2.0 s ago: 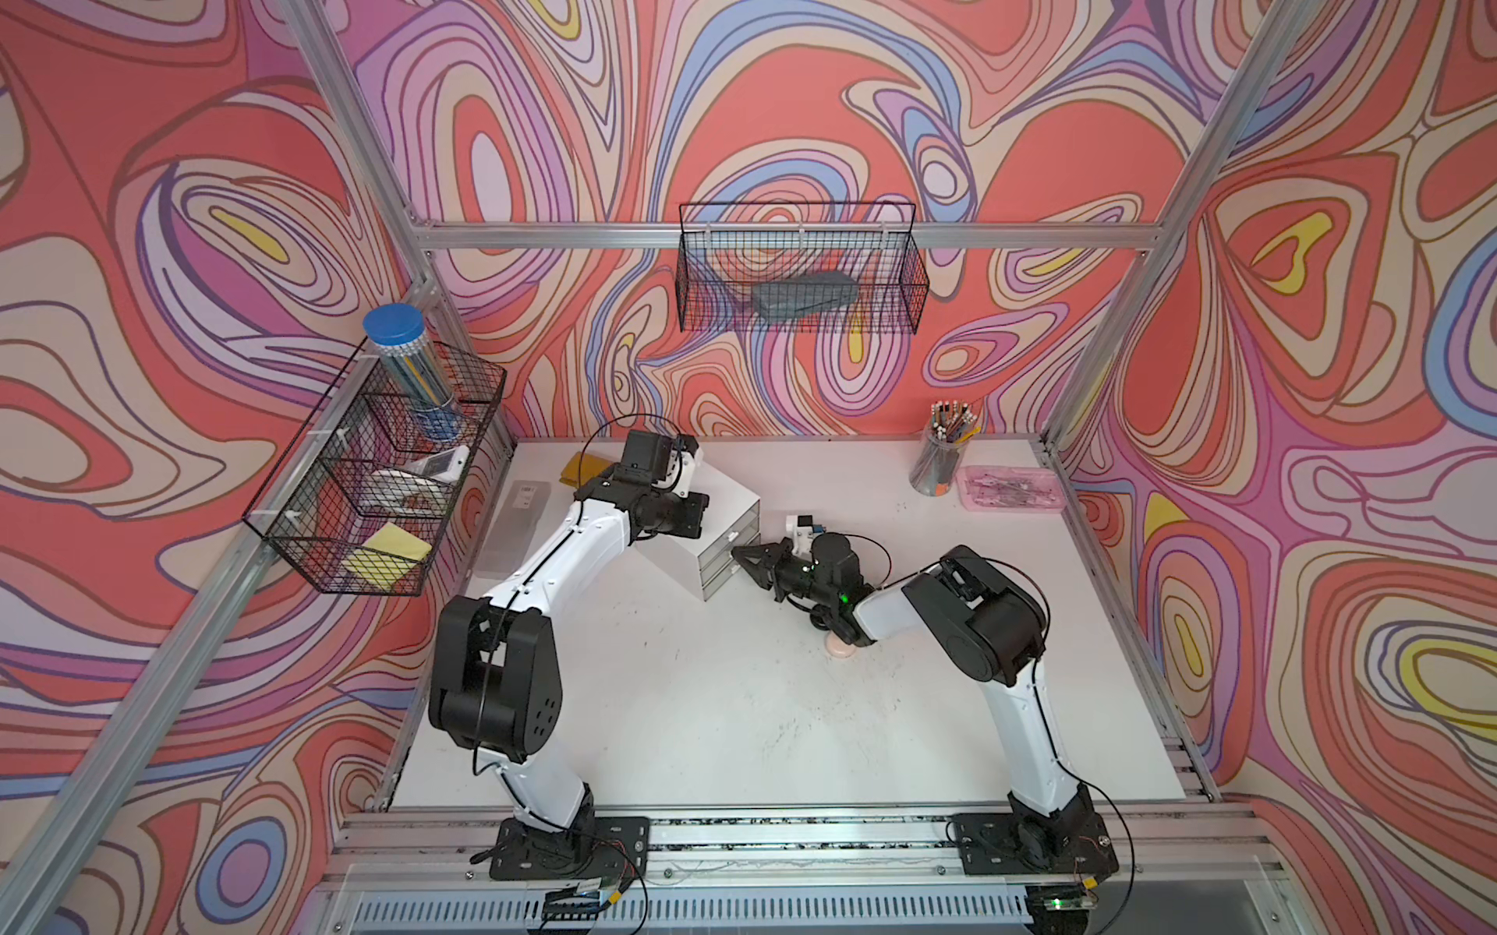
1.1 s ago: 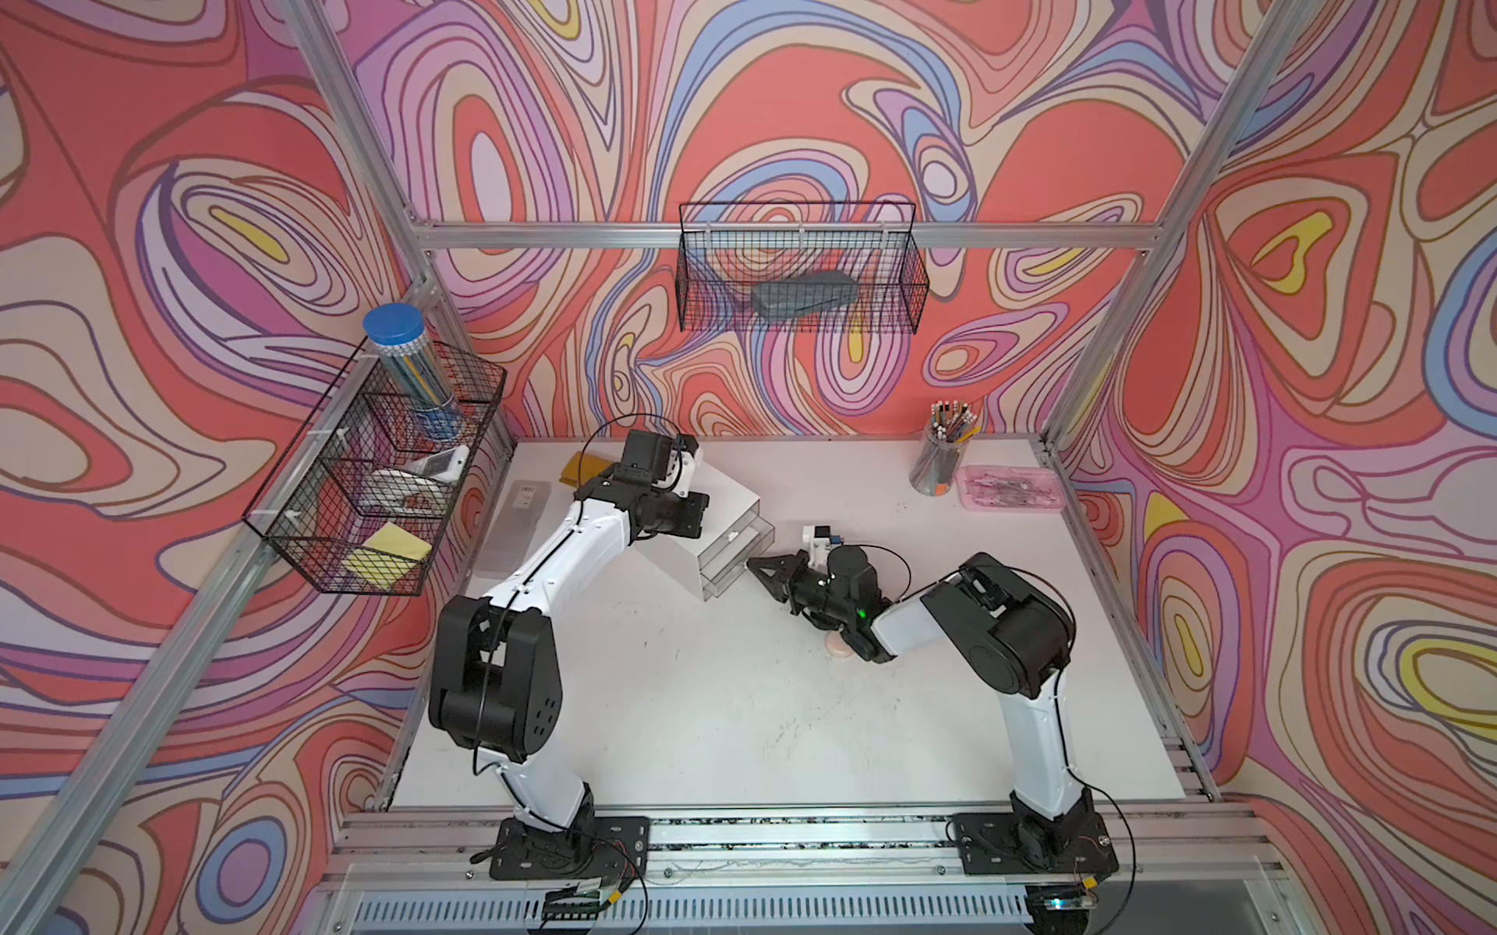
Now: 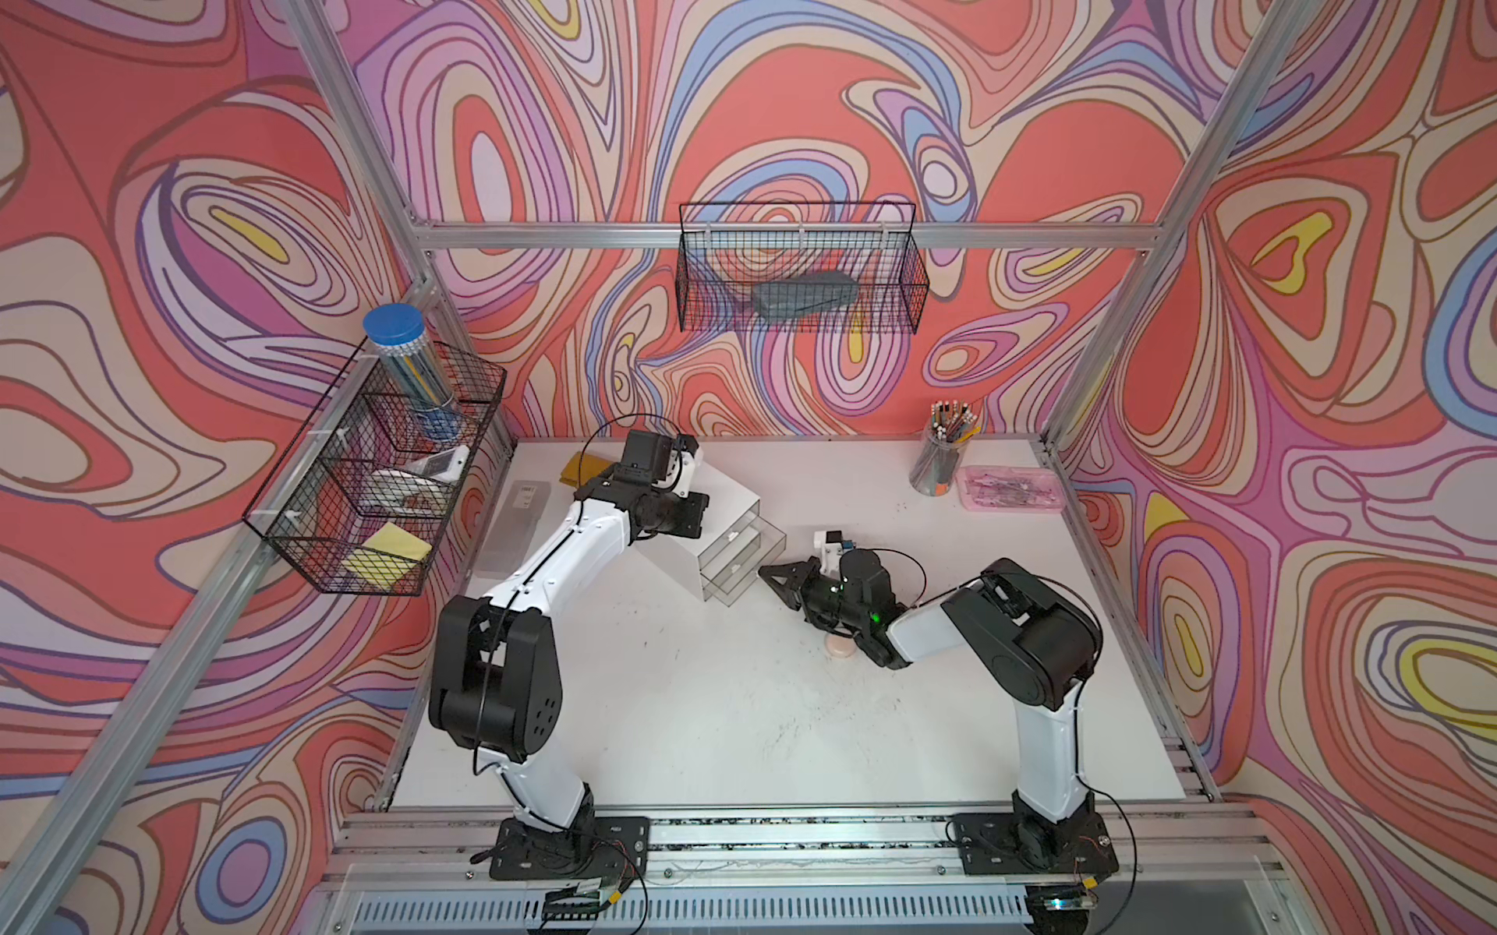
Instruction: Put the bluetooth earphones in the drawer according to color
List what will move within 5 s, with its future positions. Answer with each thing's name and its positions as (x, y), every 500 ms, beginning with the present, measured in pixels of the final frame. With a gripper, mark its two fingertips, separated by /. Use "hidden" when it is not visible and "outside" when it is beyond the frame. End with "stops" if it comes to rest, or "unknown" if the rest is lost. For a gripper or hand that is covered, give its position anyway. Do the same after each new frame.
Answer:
right gripper: (758, 573)/(760, 568) (758, 573)/(760, 568) (765, 582)/(758, 556) (788, 561)/(773, 529) (840, 569)/(835, 543) (855, 595)/(868, 583) (870, 621)/(901, 623) (878, 626)/(906, 631) (881, 621)/(903, 626) (862, 571)/(872, 563) (784, 540)/(791, 526)

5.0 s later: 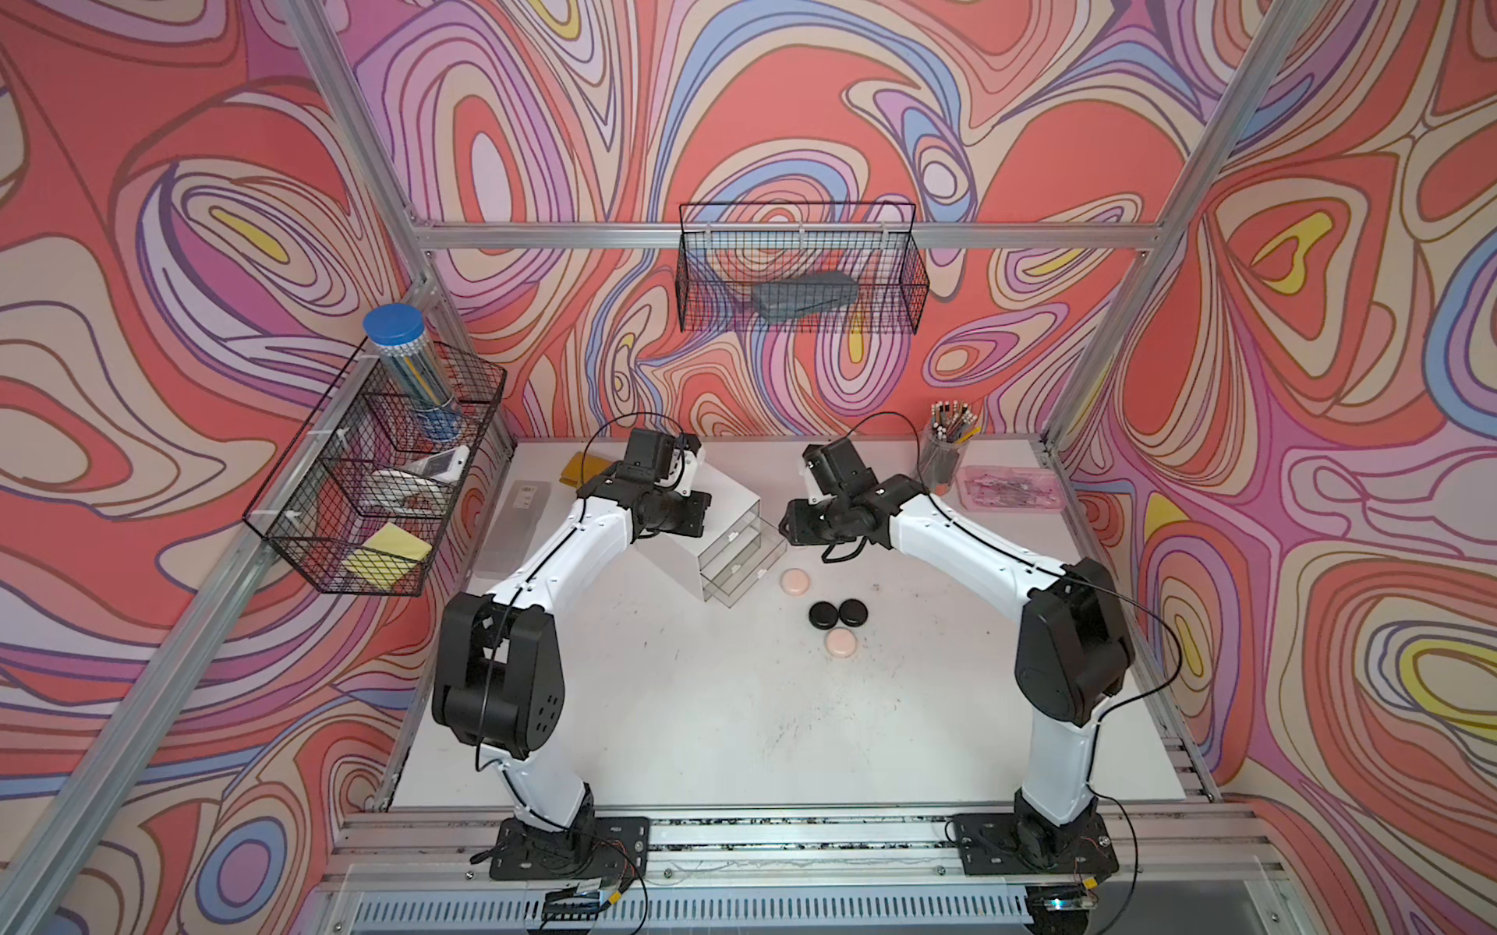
right gripper: (784, 540)/(791, 526) (744, 531)/(756, 524) (739, 540)/(751, 533) (734, 542)/(751, 542) (760, 549)/(766, 539) (800, 588)/(806, 575) (821, 633)/(846, 633) (825, 653)/(862, 653) (827, 652)/(859, 652) (817, 629)/(840, 627) (785, 577)/(798, 570)

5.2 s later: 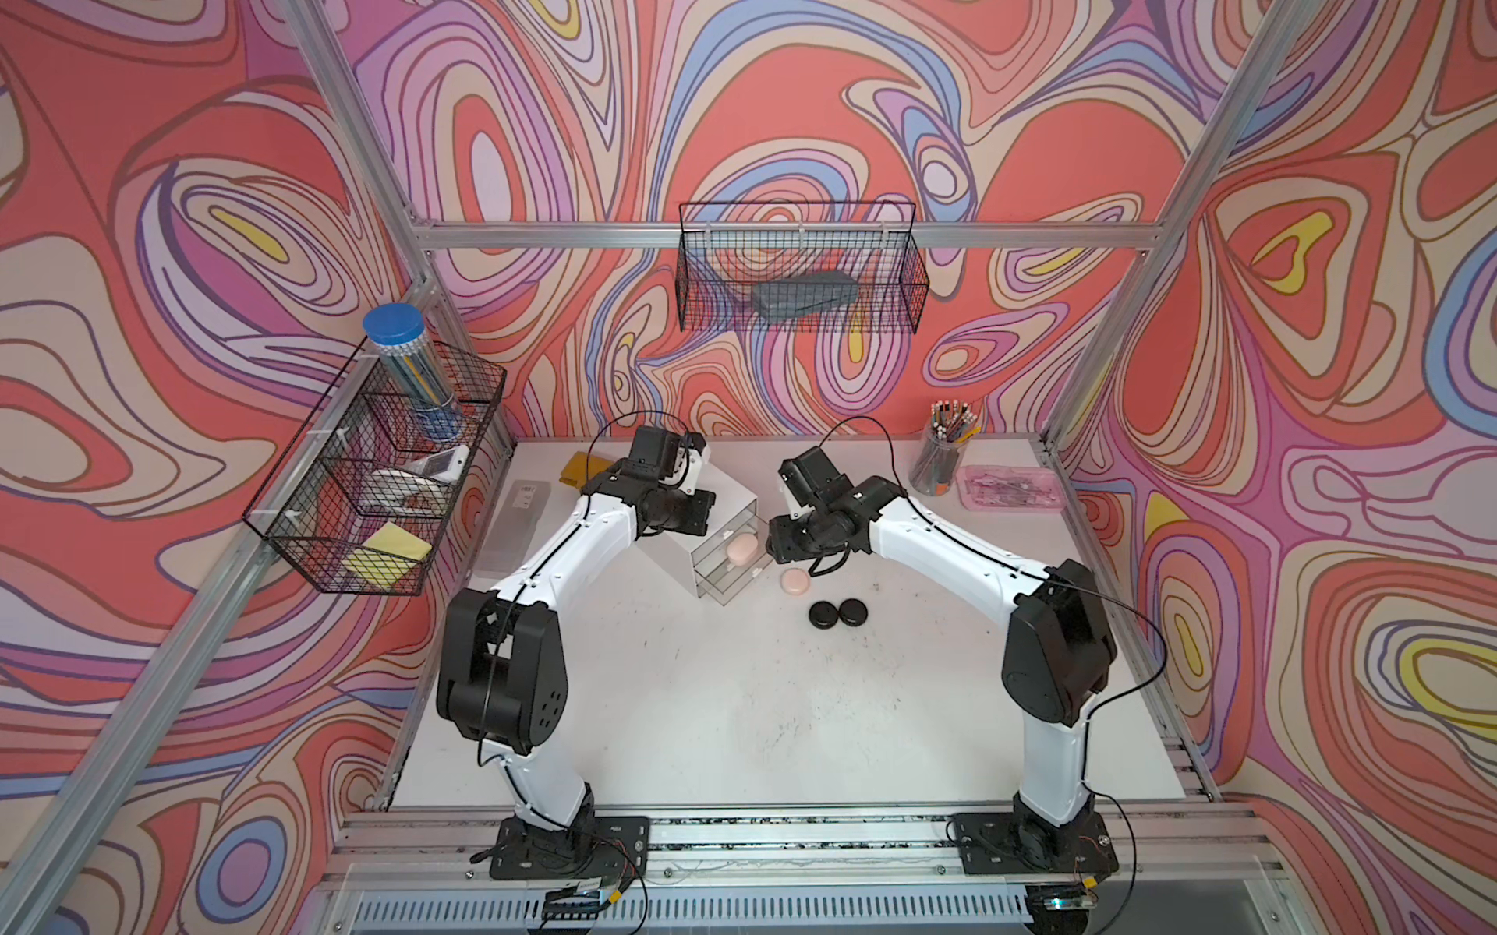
right gripper: (772, 556)/(781, 547) (751, 545)/(763, 535) (748, 543)/(763, 535) (748, 548)/(766, 534) (759, 542)/(773, 526) (760, 546)/(770, 533) (756, 552)/(765, 542) (768, 553)/(771, 536) (781, 554)/(777, 528) (795, 596)/(787, 567) (790, 607)/(781, 575)

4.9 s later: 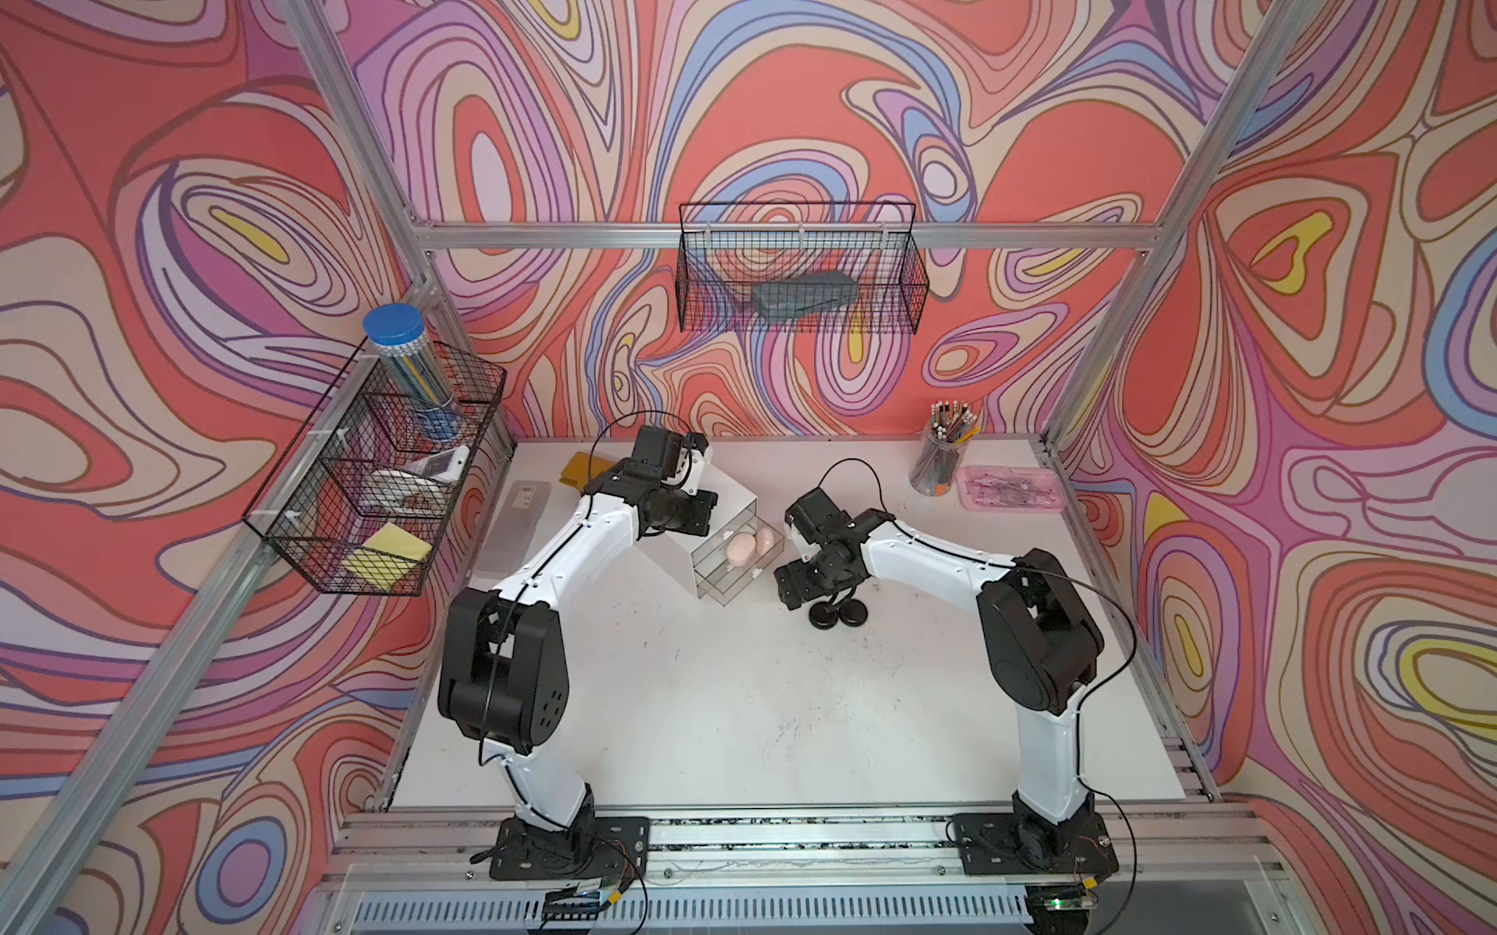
right gripper: (791, 608)/(781, 575) (787, 602)/(779, 573) (791, 602)/(784, 576) (800, 597)/(792, 575) (788, 566)/(780, 547) (744, 568)/(734, 552) (722, 580)/(713, 561) (719, 583)/(709, 562) (745, 569)/(736, 551) (767, 555)/(760, 541) (766, 555)/(760, 542)

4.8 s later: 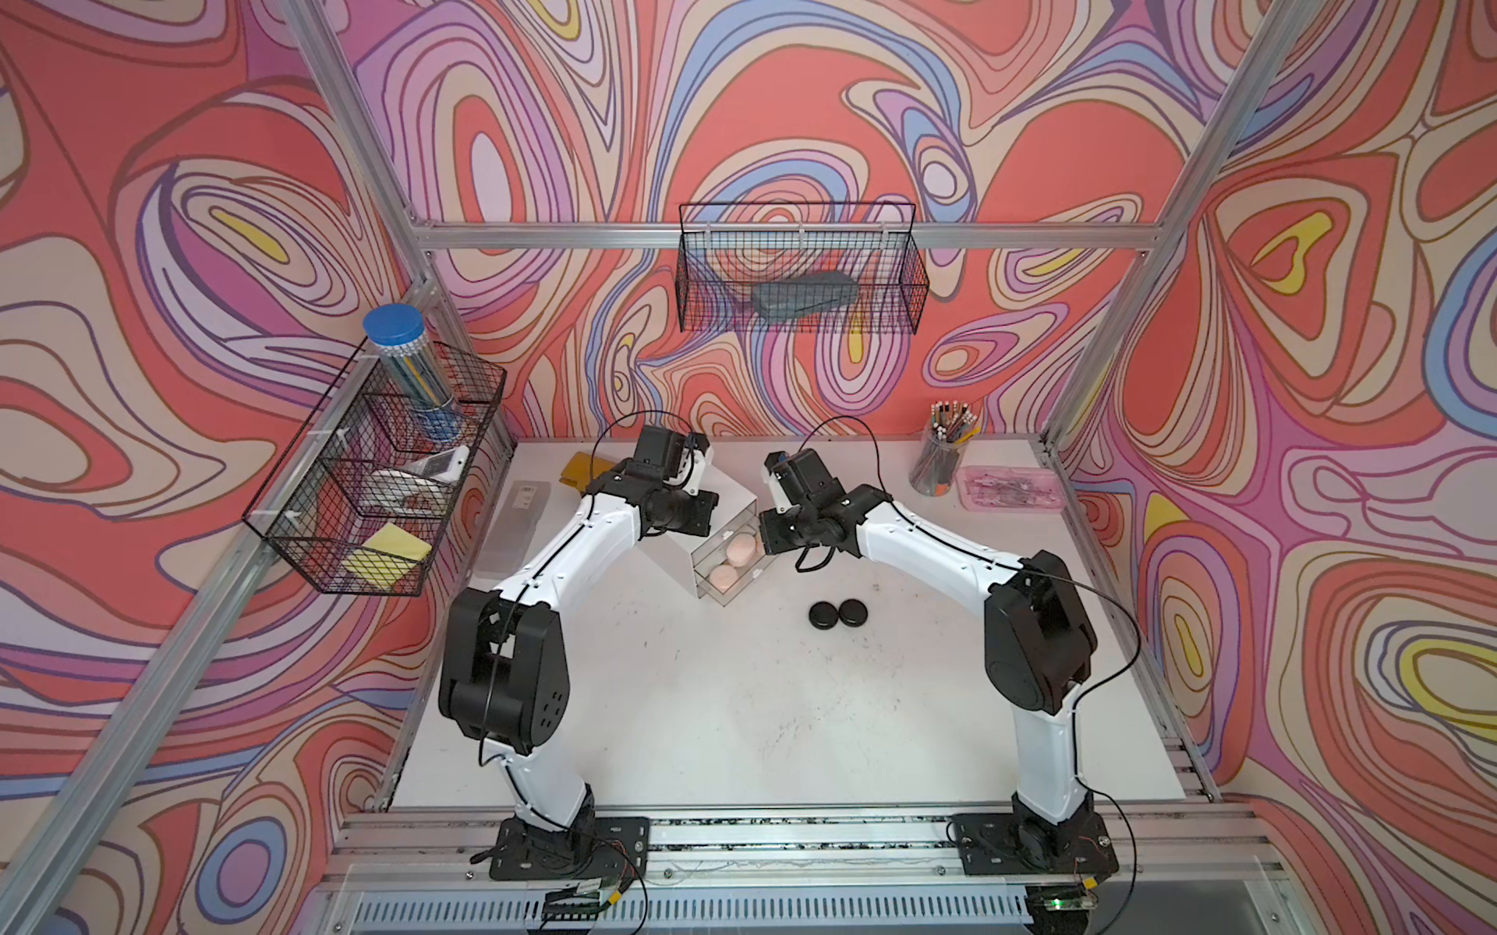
upper clear drawer: (730, 552) (730, 552) (730, 552) (730, 552) (724, 546) (713, 533) (707, 525) stops
right gripper: (770, 554)/(763, 540) (762, 556)/(757, 544) (781, 547)/(776, 537) (792, 573)/(787, 563) (770, 568)/(766, 559) (750, 551)/(745, 541) (742, 549)/(740, 539) (745, 559)/(743, 551) (743, 569)/(741, 562) stops

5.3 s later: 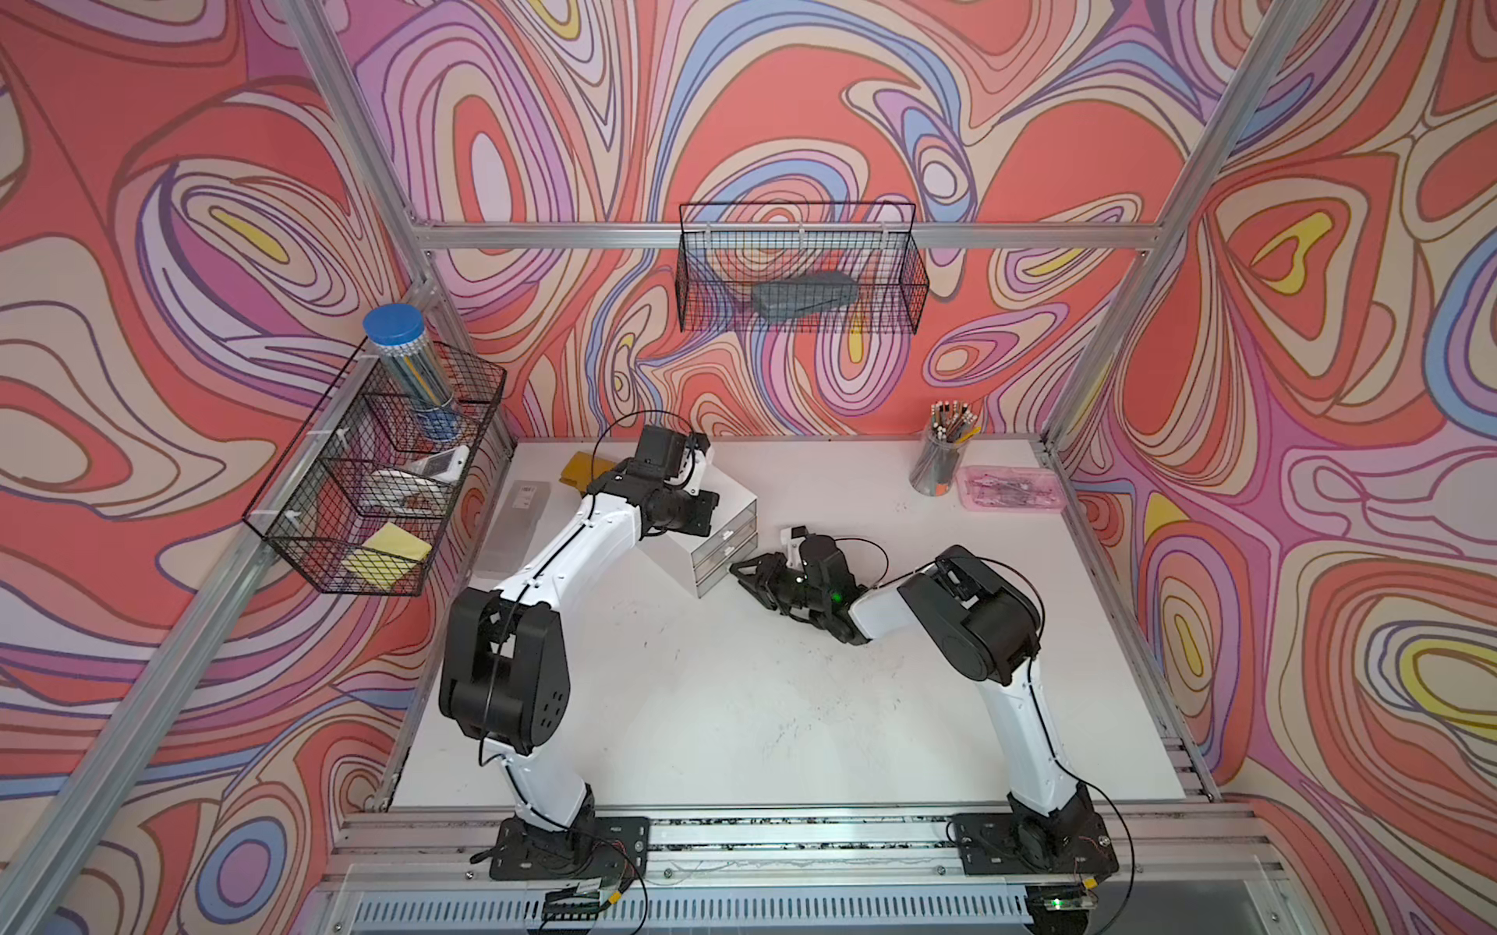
lower clear drawer: (709, 542) (709, 542) (709, 542) (709, 542) (715, 549) (723, 557) (730, 563) stops
right gripper: (739, 580)/(730, 563) (733, 572)/(728, 560) (729, 567)/(727, 559) (728, 566)/(728, 560) (735, 569)/(735, 564) (744, 576)/(744, 572) (752, 584)/(754, 579) (758, 590)/(760, 585) (763, 596)/(763, 589) (774, 568)/(767, 554) (812, 573)/(802, 545)

